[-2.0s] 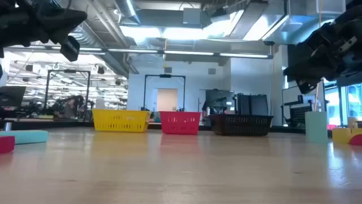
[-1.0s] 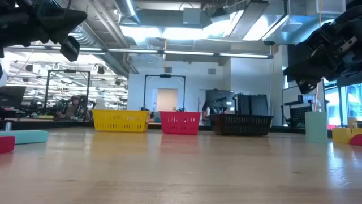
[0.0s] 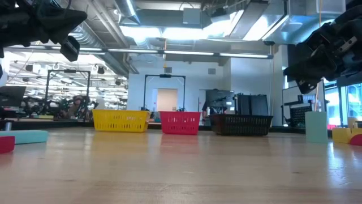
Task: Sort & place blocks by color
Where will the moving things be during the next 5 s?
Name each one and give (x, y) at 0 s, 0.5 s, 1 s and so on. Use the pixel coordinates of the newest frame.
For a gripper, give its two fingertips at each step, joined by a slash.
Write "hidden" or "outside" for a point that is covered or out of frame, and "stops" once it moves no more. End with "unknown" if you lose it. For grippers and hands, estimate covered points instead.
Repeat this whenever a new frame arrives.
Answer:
teal rectangular block: (316, 127) (316, 127) (316, 127) (316, 127) (317, 127) (318, 127) (318, 127) (282, 73) (250, 36) (231, 17) (226, 15)
robot's left gripper: (86, 16)/(86, 16) (86, 16)/(86, 16) (86, 16)/(86, 16) (86, 16)/(86, 16) (86, 16)/(86, 16) (86, 16)/(86, 16) (86, 16)/(86, 16) (86, 16)/(86, 16) (86, 16)/(86, 16) (93, 9)/(93, 9) (112, 20)/(112, 17)
robot's right gripper: (286, 73)/(285, 74) outside outside (302, 52)/(310, 67) (315, 100)/(317, 104) (317, 124)/(316, 123) (323, 125)/(321, 124) (284, 68)/(282, 74) (245, 27)/(244, 37) (231, 12)/(230, 23) (225, 11)/(225, 21)

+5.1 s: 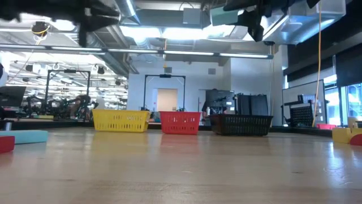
teal rectangular block: (225, 16) (215, 16) (211, 13) (207, 13) (204, 14) (164, 17) (138, 40) (119, 87) (113, 106) hidden hidden
robot's left gripper: (123, 23)/(123, 17) (183, 13)/outside (208, 21)/(213, 5) (208, 15)/(212, 1) (199, 20)/(202, 11) (161, 20)/(162, 14) (136, 43)/(139, 38) (113, 94)/(117, 93) (112, 108)/(115, 108) (111, 110)/(119, 109) (155, 42)/(162, 33)
robot's right gripper: (224, 12)/(225, 22) (214, 12)/(213, 23) (212, 6)/(210, 17) (210, 6)/(209, 17) outside/(213, 18) outside/(234, 20) outside/(234, 19) outside/(236, 26) (236, 6)/(237, 31) (233, 11)/(234, 35) outside/(238, 23)

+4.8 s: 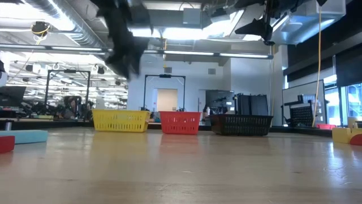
yellow arch block: hidden hidden hidden hidden hidden hidden (227, 38) (207, 46) (199, 38) (182, 40) (176, 55)
robot's left gripper: (132, 79)/(141, 75) (160, 16)/(165, 0) (153, 6)/outside (153, 3)/outside (153, 3)/outside (153, 3)/outside (155, 7)/outside (186, 38)/(191, 28) (197, 47)/(207, 40) (188, 47)/(189, 46) (155, 37)/(156, 35)
robot's right gripper: (235, 8)/(236, 32) outside/(245, 24) outside outside outside outside (264, 31)/(270, 43) (205, 39)/(209, 48) (195, 26)/(198, 36) (196, 26)/(200, 36) (204, 4)/(209, 23)

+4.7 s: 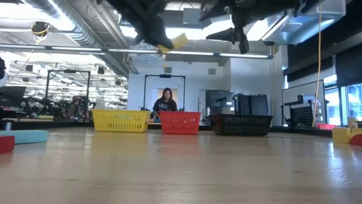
yellow arch block: (173, 43) (178, 62) (183, 81) (183, 102) hidden hidden hidden hidden hidden hidden hidden
yellow arch block: (347, 135) (347, 135) (347, 135) (347, 135) (347, 135) (347, 135) (347, 135) (347, 135) (347, 135) (338, 129) (289, 96)
robot's left gripper: (172, 50)/(173, 49) (149, 28)/(149, 25) (180, 73)/(181, 72) (180, 111)/(181, 111) (174, 109)/(181, 107) (157, 40)/(162, 27) outside outside outside outside (131, 1)/outside
robot's right gripper: (199, 20)/(206, 37) outside/(205, 13) outside/(210, 9) outside/(210, 6) outside/(210, 6) outside/(207, 6) outside/(205, 5) (295, 81)/(316, 86) (326, 133)/(350, 133) (329, 136)/(343, 136) (274, 90)/(275, 91)

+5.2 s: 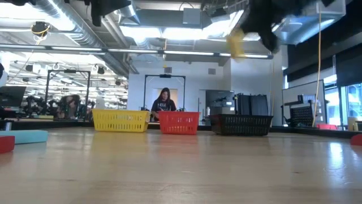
yellow arch block: (236, 44) (208, 10) (190, 88) (177, 112) hidden hidden hidden hidden hidden hidden hidden
robot's left gripper: (132, 1)/outside (133, 0)/outside outside outside outside outside (133, 3)/outside (31, 19)/outside outside outside outside
robot's right gripper: (230, 32)/(231, 34) outside (179, 83)/(180, 84) (175, 102)/(179, 106) (179, 37)/(185, 53) outside outside outside outside outside/(202, 3) outside/(203, 6)

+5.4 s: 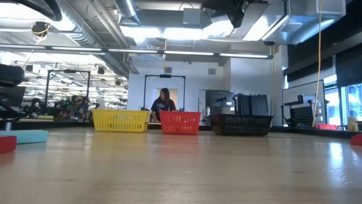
small yellow block: hidden hidden (121, 2) (144, 2) (167, 2) (175, 3) (182, 8) (182, 6) (206, 4) (234, 3) (230, 5)
robot's left gripper: outside outside (127, 5)/outside (153, 5)/outside (176, 2)/outside (179, 6)/outside (186, 13)/(187, 3) (187, 12)/(188, 1) (170, 18)/outside outside outside
robot's right gripper: outside/(203, 6) outside/(204, 8) outside/(203, 9) outside/(196, 4) outside/(182, 4) outside outside/(172, 6) outside outside/(196, 4) outside outside/(210, 8)

